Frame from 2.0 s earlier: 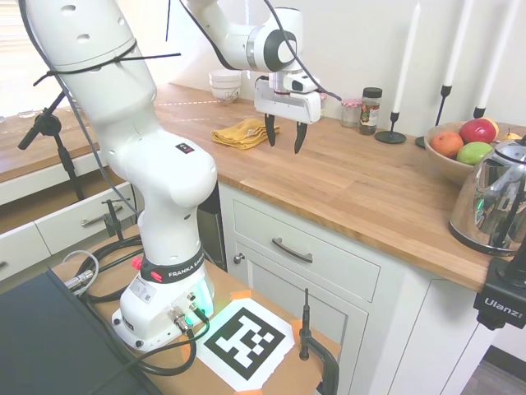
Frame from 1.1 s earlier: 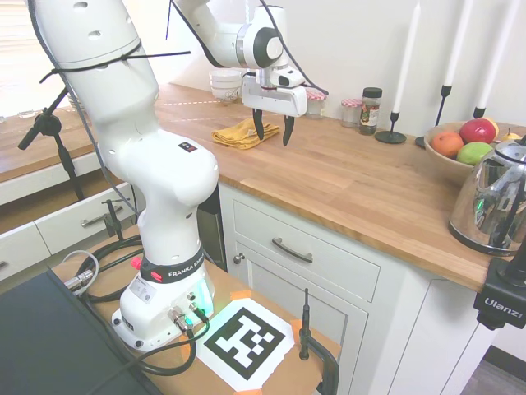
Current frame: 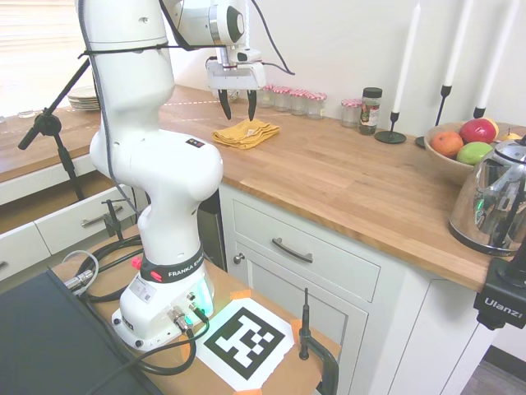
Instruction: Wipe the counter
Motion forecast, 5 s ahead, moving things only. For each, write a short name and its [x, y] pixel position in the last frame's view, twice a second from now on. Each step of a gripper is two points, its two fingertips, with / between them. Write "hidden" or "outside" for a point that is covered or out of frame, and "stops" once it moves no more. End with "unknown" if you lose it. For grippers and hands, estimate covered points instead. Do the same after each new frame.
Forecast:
folded yellow cloth: [245, 133] [245, 133] [245, 133] [245, 133] [245, 133] [245, 133] [246, 134] [247, 134] [248, 134] [260, 136] [279, 140]
gripper: [252, 117]/[232, 115] [247, 115]/[228, 114] [250, 122]/[232, 120] [251, 127]/[233, 125] [251, 132]/[233, 129] [252, 134]/[234, 132] [249, 134]/[233, 132] [247, 135]/[234, 132] [242, 134]/[241, 134] [245, 134]/[245, 134] [269, 138]/[269, 138]

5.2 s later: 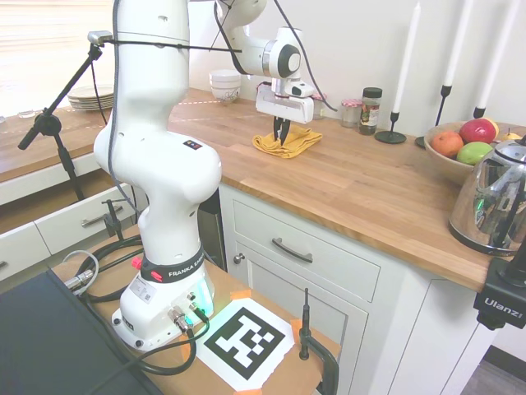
folded yellow cloth: [287, 142] [308, 149] [330, 157] [346, 163] [361, 168] [367, 170] [364, 169] [333, 157] [308, 150] [286, 145] [266, 141]
gripper: [279, 141]/[279, 141] [299, 148]/[299, 148] [320, 155]/[320, 155] [342, 163]/[342, 163] [353, 168]/[353, 168] [357, 169]/[357, 169] [358, 169]/[358, 169] [328, 157]/[328, 157] [294, 149]/[294, 149] [272, 144]/[272, 144] [258, 142]/[258, 142]

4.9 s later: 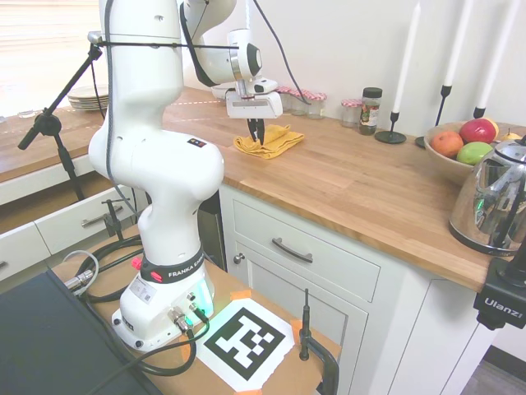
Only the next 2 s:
folded yellow cloth: [269, 142] [255, 138] [246, 136] [243, 136] [240, 135]
gripper: [260, 142]/[260, 142] [245, 139]/[245, 139] [236, 137]/[236, 137] [236, 136]/[234, 136] [240, 135]/[231, 135]

